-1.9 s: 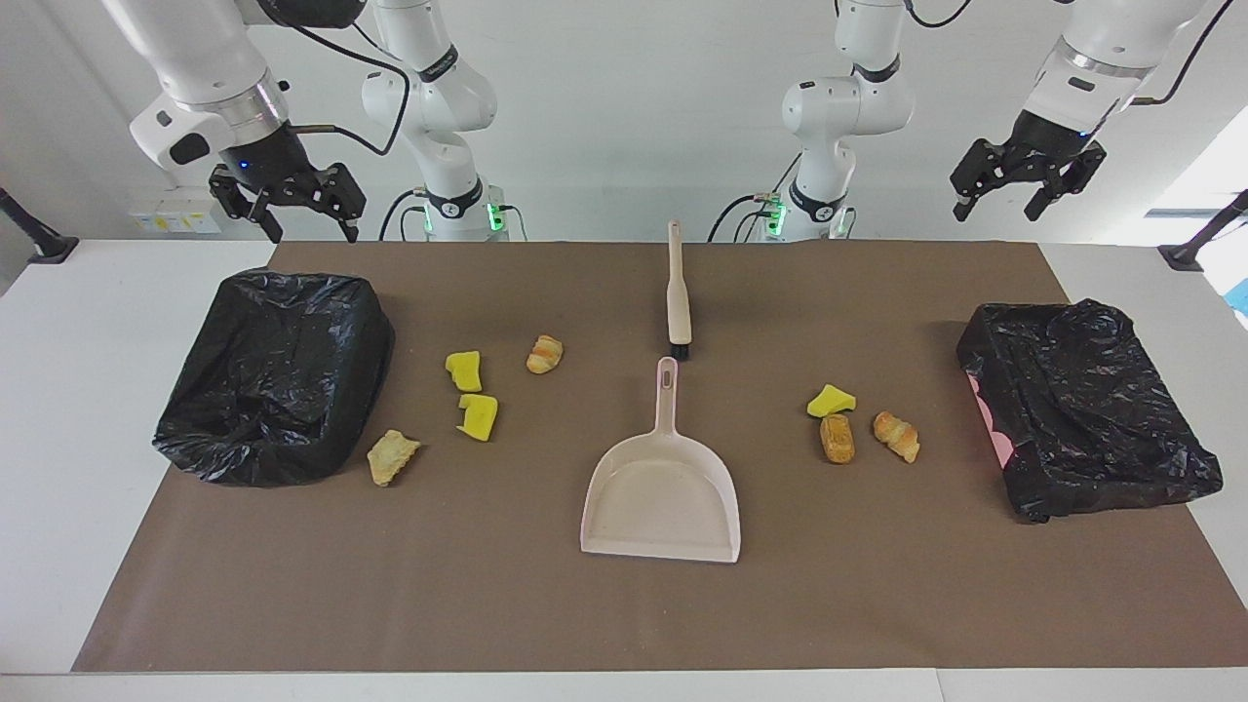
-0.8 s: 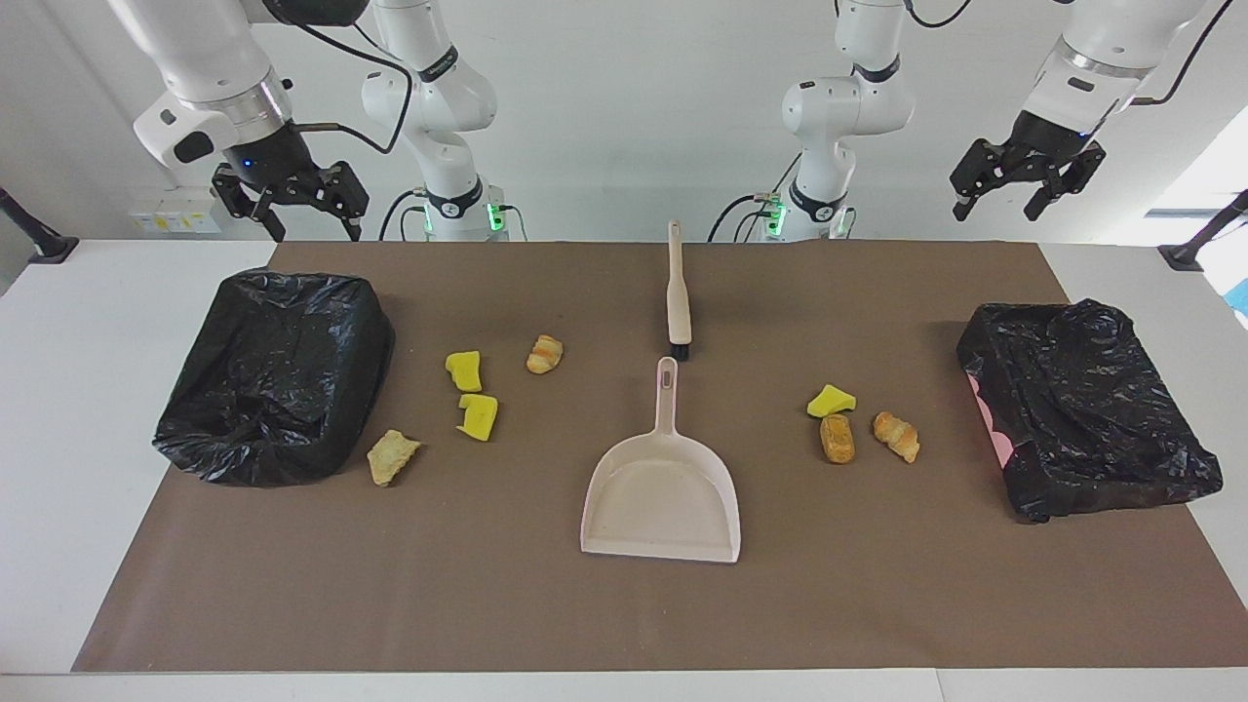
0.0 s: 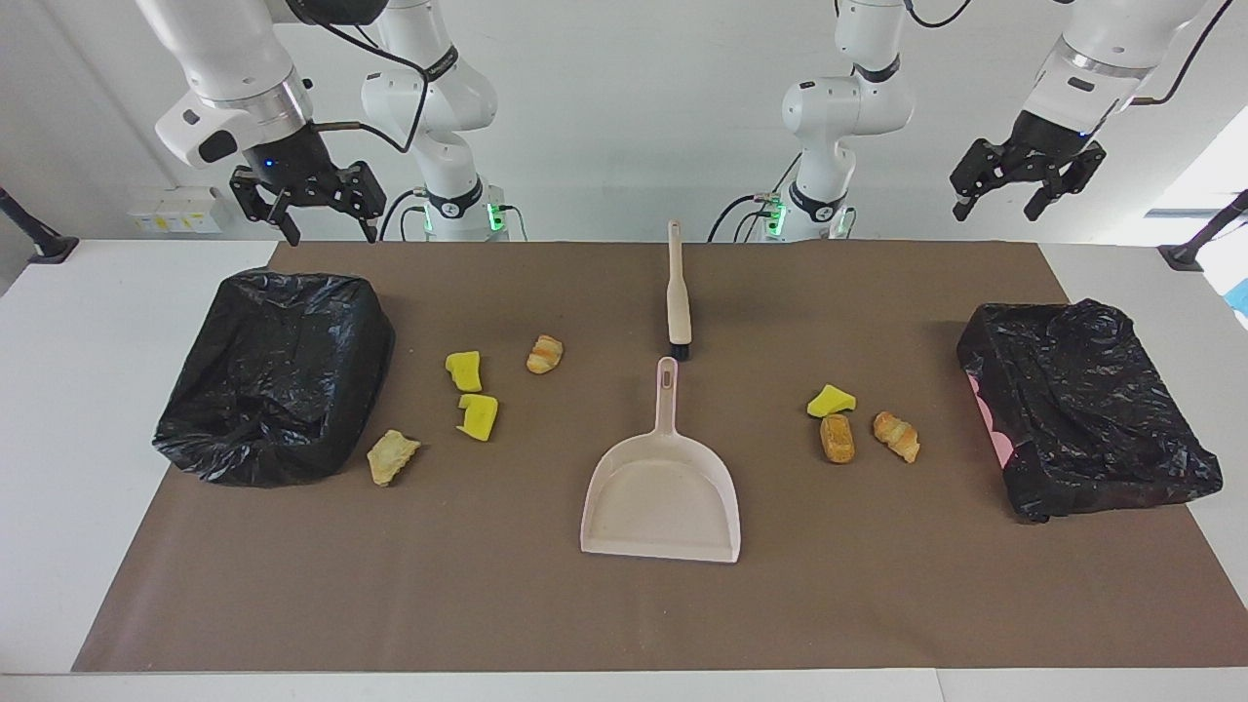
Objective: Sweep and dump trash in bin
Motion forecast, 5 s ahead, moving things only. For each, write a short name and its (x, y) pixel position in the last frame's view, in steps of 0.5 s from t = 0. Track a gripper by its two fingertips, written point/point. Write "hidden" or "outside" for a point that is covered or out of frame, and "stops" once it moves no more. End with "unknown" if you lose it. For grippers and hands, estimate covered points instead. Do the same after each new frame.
beige dustpan: (661, 487) (661, 487) (661, 487) (661, 487) (661, 487) (661, 487) (661, 487) (649, 489) (606, 486) (573, 488) (556, 479)
robot's left gripper: (964, 216)/(1030, 215) (964, 216)/(1030, 215) (964, 216)/(1030, 215) (964, 216)/(1030, 215) (964, 216)/(1030, 215) (964, 216)/(1030, 215) (964, 216)/(1030, 215) (958, 216)/(1025, 215) (873, 222)/(937, 223) (732, 218)/(788, 219) (687, 232)/(737, 236)
robot's right gripper: (301, 241)/(372, 239) (368, 272)/(438, 267) (451, 320)/(518, 314) (539, 364)/(602, 359) (605, 391)/(664, 389) (634, 405)/(689, 404) (645, 411)/(675, 410) (637, 411)/(655, 411) (579, 397)/(599, 394) (504, 417)/(523, 408) (477, 419)/(492, 406)

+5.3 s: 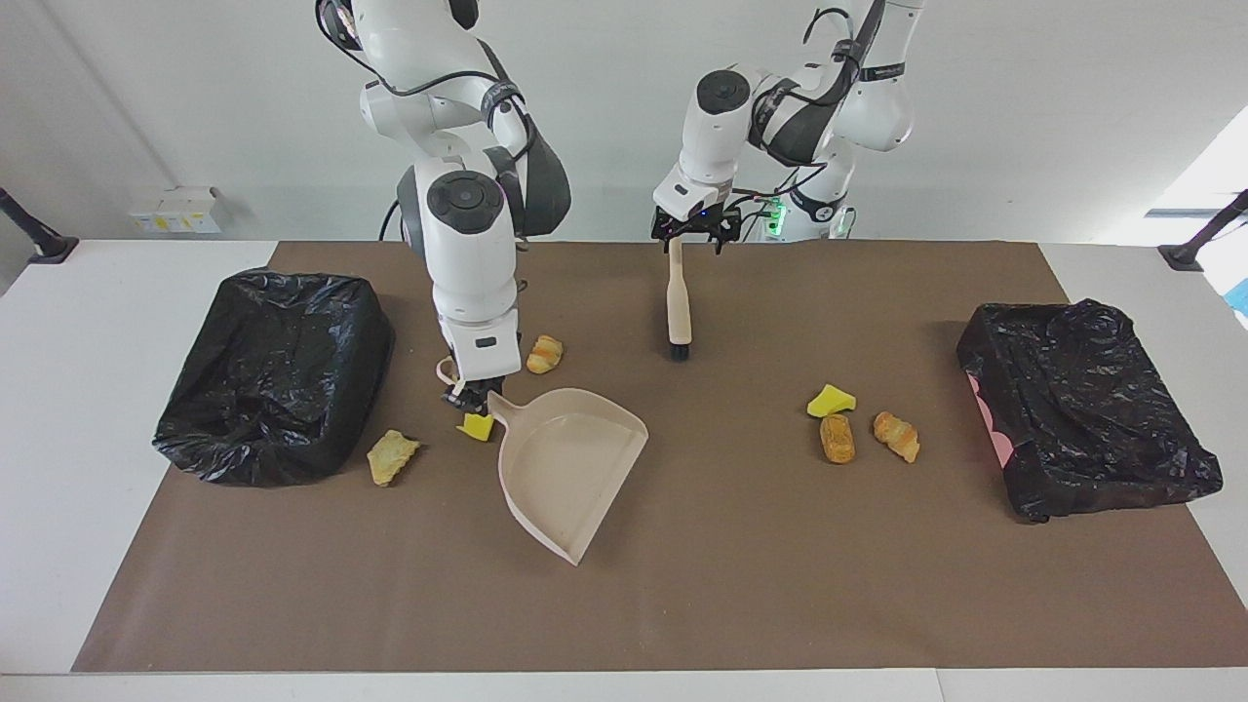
beige dustpan: (560, 462) (552, 444) (560, 441) (584, 422) (610, 400) (623, 391) (626, 393) stops
beige hand brush: (677, 298) (677, 298) (677, 298) (699, 298) (725, 298) (824, 318) (919, 367) (954, 425) (907, 421) (828, 402) (755, 382)
yellow sponge wedge: (831, 402) (831, 402) (831, 402) (831, 402) (831, 402) (831, 402) (831, 402) (831, 402) (824, 401) (767, 396) (698, 381)
brown bread roll: (837, 439) (837, 439) (837, 439) (837, 439) (837, 439) (837, 439) (837, 439) (837, 439) (832, 438) (791, 432) (723, 417)
croissant: (897, 435) (897, 435) (897, 435) (897, 435) (897, 435) (897, 435) (897, 435) (897, 435) (876, 428) (801, 405) (730, 389)
robot's left gripper: (666, 251)/(713, 252) (657, 263)/(703, 264) (662, 263)/(692, 263) (672, 259)/(685, 259) (711, 254)/(724, 253) (811, 267)/(825, 267) (907, 318)/(922, 318) (933, 378)/(948, 378) (894, 374)/(909, 374) (823, 356)/(837, 358) (751, 339)/(764, 341)
robot's right gripper: (481, 412)/(493, 397) (474, 407)/(483, 391) (484, 407)/(492, 391) (484, 408)/(493, 392) (536, 389)/(539, 373) (556, 380)/(558, 364) (557, 384)/(560, 369) stops

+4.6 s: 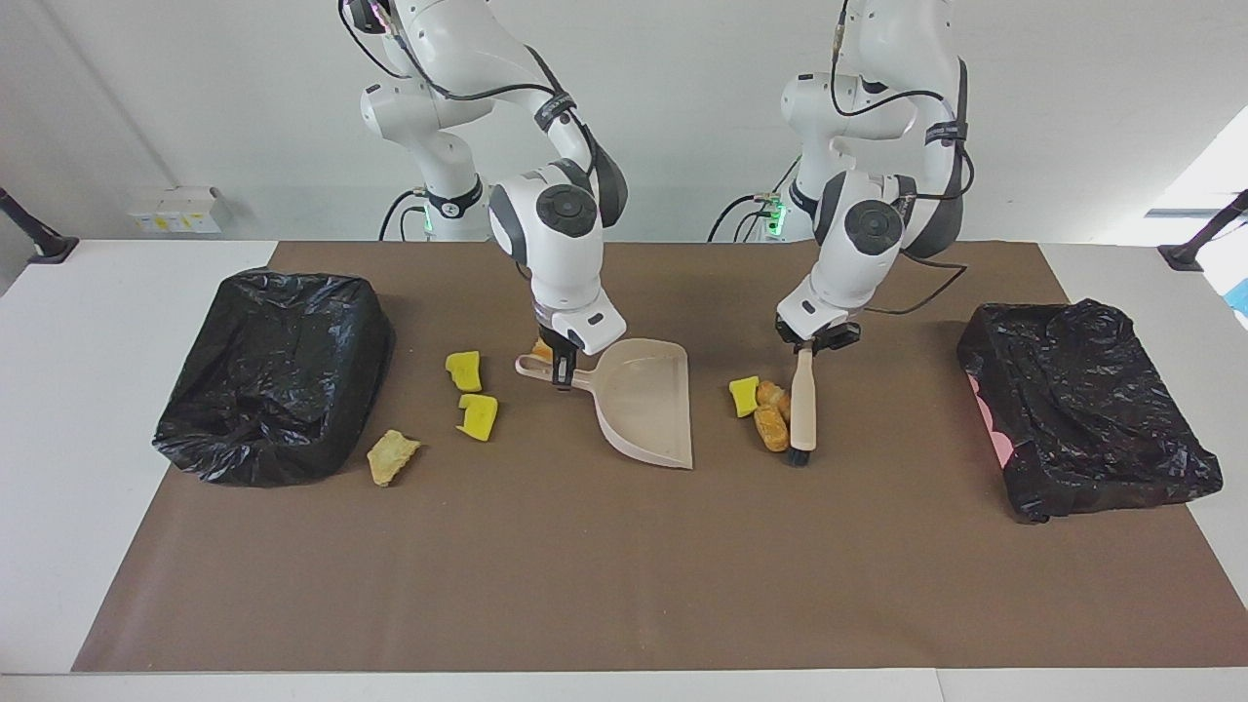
beige dustpan: (634, 398) (634, 398) (634, 398) (631, 400) (622, 405) (596, 403) (544, 400) (428, 396) (321, 378) (252, 358) (206, 341)
beige hand brush: (803, 398) (737, 376) (696, 365) (741, 331) (760, 298) (715, 300) (681, 301) stops
yellow sponge wedge: (745, 394) (680, 376) (622, 372) (621, 373) (611, 380) (584, 377) (534, 372) (423, 367) (318, 352) (250, 330) (212, 312)
brown bread roll: (770, 427) (705, 413) (656, 408) (655, 410) (646, 417) (622, 414) (572, 410) (457, 408) (352, 388) (285, 368) (244, 356)
croissant: (774, 400) (713, 385) (661, 373) (659, 375) (650, 380) (627, 375) (580, 370) (473, 366) (371, 351) (303, 331) (262, 318)
robot's left gripper: (801, 352)/(815, 354) (736, 333)/(749, 336) (695, 323)/(707, 326) (733, 286)/(747, 288) (743, 249)/(757, 249) (684, 254)/(696, 254) (663, 269)/(676, 268) (661, 272)/(674, 271) (650, 274)/(685, 273) (691, 305)/(738, 303) (791, 310)/(842, 312)
robot's right gripper: (564, 389)/(566, 374) (564, 389)/(565, 374) (563, 389)/(565, 374) (560, 390)/(562, 375) (554, 399)/(556, 384) (546, 402)/(547, 386) (462, 399)/(465, 382) (334, 392)/(340, 375) (224, 378)/(231, 362) (142, 347)/(149, 330) (97, 324)/(103, 306)

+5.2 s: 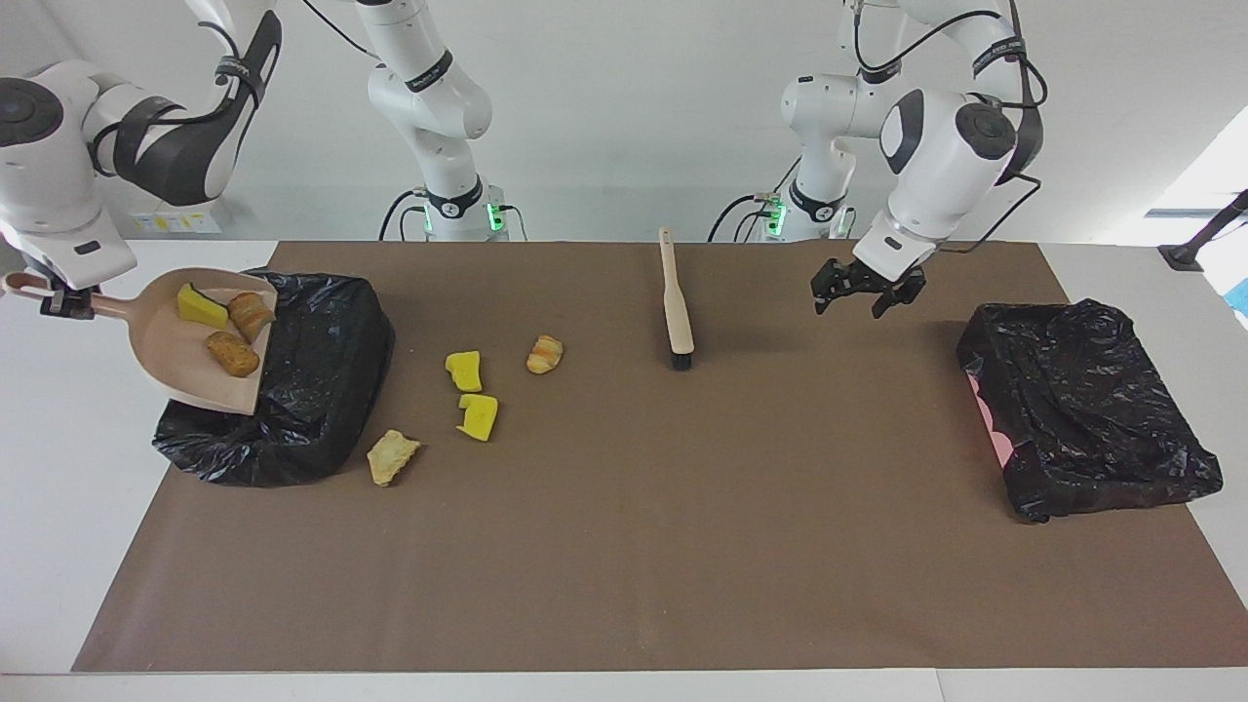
beige dustpan: (191, 335) (192, 331) (181, 318) (228, 326) (338, 350) (455, 390) (541, 431) (601, 456) (640, 467) (675, 478) (675, 478)
yellow sponge wedge: (201, 306) (211, 306) (245, 330) hidden (261, 341) stops
brown bread roll: (232, 353) (250, 357) (290, 365) hidden (308, 369) stops
croissant: (250, 314) (258, 317) (297, 327) hidden (316, 331) stops
robot's left gripper: (822, 311)/(875, 315) (890, 295)/(949, 298) (935, 256)/(1000, 258) (949, 258)/(1017, 260) (956, 255)/(1024, 257) (963, 250)/(1032, 250) (970, 246)/(1038, 246) (974, 244)/(1041, 243) (984, 244)/(1050, 242) (986, 246)/(1053, 245) (982, 254)/(1049, 252)
robot's right gripper: (82, 314)/(89, 296) (86, 300)/(94, 282) (52, 270)/(60, 251) (126, 299)/(133, 280) (235, 323)/(243, 306) (376, 343)/(389, 327) (474, 383)/(488, 371) (549, 385)/(566, 377) (618, 390)/(636, 387) (651, 401)/(678, 398) (614, 372)/(671, 370)

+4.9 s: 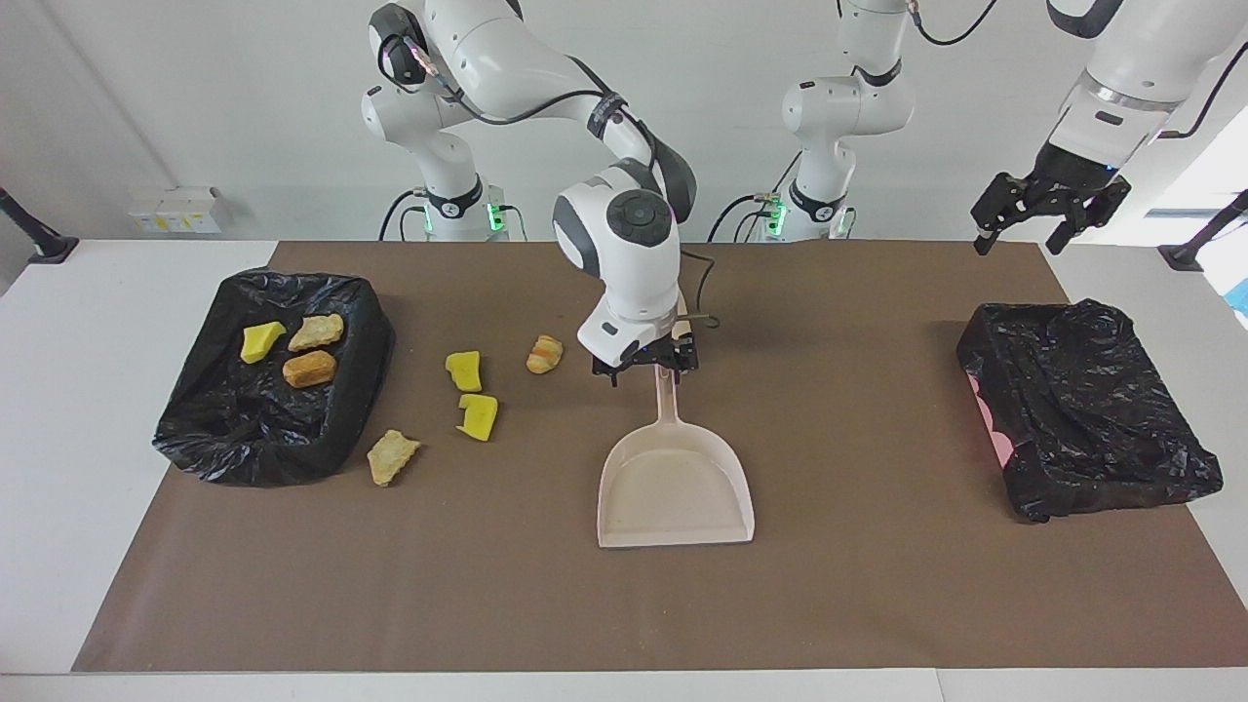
beige dustpan: (675, 478) (675, 478) (675, 478) (675, 478) (675, 478) (675, 478) (675, 478) (680, 476) (688, 476) (710, 455) (732, 410)
beige hand brush: (675, 308) (675, 308) (675, 308) (675, 308) (675, 308) (675, 308) (663, 310) (620, 320) (534, 357) (426, 402) (370, 426)
robot's left gripper: (984, 251)/(1052, 249) (926, 328)/(994, 328) (822, 393)/(884, 390) (696, 420)/(754, 418) (659, 406)/(713, 405) (659, 402)/(709, 401) (652, 398)/(700, 397) (658, 391)/(675, 391) (692, 390)/(711, 392) (747, 373)/(763, 383) (820, 355)/(831, 370)
robot's right gripper: (616, 381)/(673, 379) (613, 298)/(667, 296) (639, 274)/(690, 269) (647, 276)/(690, 273) (653, 278)/(683, 275) (662, 275)/(677, 274) (656, 275)/(668, 274) (616, 280)/(628, 282) (549, 304)/(562, 307) (423, 359)/(438, 362) (360, 378)/(375, 380)

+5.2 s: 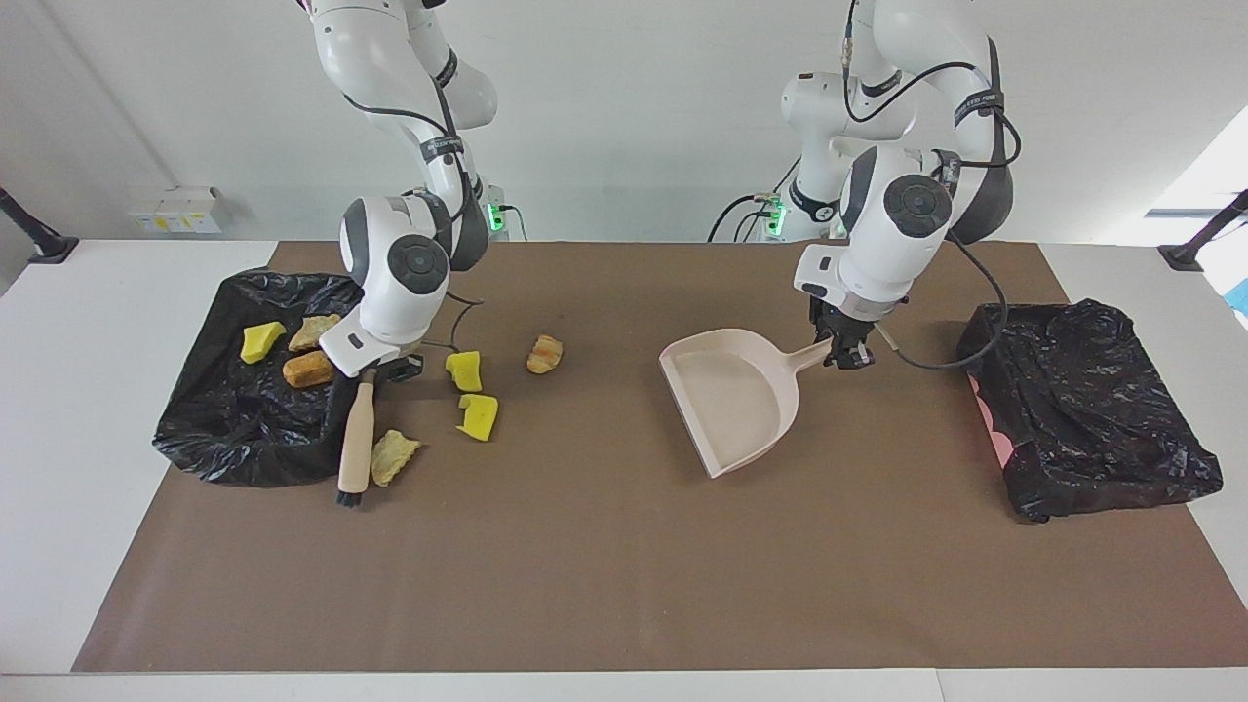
beige dustpan: (739, 392) (737, 378) (714, 378) (699, 377) stops
beige hand brush: (359, 431) (423, 421) (425, 389) (441, 372) (492, 384) (569, 392) (622, 361) (593, 331) (548, 310) (542, 307) (573, 312)
yellow sponge piece: (464, 369) (464, 369) (464, 369) (466, 370) (511, 380) (585, 387) (638, 363) (613, 347) (579, 337) (581, 339) (587, 343)
yellow sponge piece: (478, 415) (485, 411) (497, 400) (499, 398) (541, 405) (618, 415) (709, 404) (706, 394) stops
pale bread chunk: (392, 456) (450, 442) (472, 434) (476, 433) (515, 441) (597, 454) (632, 447) stops
robot's left gripper: (820, 349)/(830, 364) (816, 337)/(824, 351) (790, 343)/(798, 357) (771, 337)/(779, 351) stops
robot's right gripper: (358, 381)/(374, 384) (421, 374)/(436, 374) (419, 343)/(434, 343) (440, 324)/(454, 325) (491, 342)/(505, 343) (559, 352)/(572, 350) (605, 326)/(617, 322) (574, 287)/(588, 284) (549, 266)/(562, 268) (543, 260)/(555, 266) (597, 283)/(607, 290)

